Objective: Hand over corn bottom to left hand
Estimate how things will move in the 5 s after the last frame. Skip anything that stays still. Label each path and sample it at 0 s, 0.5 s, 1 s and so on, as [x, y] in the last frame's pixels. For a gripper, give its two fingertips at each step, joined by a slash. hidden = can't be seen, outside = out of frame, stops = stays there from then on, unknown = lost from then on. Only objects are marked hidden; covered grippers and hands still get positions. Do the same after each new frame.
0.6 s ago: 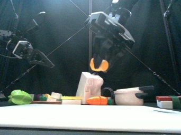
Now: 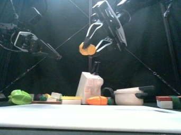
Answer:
yellow toy corn piece: [87, 49] [85, 47] [83, 44] [80, 42] [79, 41] [77, 39] [75, 38] [75, 38] stops
left gripper: [59, 59]/[61, 57] [62, 53]/[64, 52] [66, 47]/[67, 47] [69, 42]/[70, 41] [75, 41]/[67, 43] [81, 41]/[64, 44] [84, 41]/[63, 45] stops
right gripper: [84, 48]/[89, 57] [81, 45]/[87, 54] [79, 43]/[84, 51] [77, 40]/[81, 49] [75, 38]/[79, 47] [73, 36]/[77, 45] [71, 35]/[75, 45] [70, 35]/[74, 44] [70, 34]/[75, 46] [69, 32]/[75, 49] [70, 32]/[77, 51]

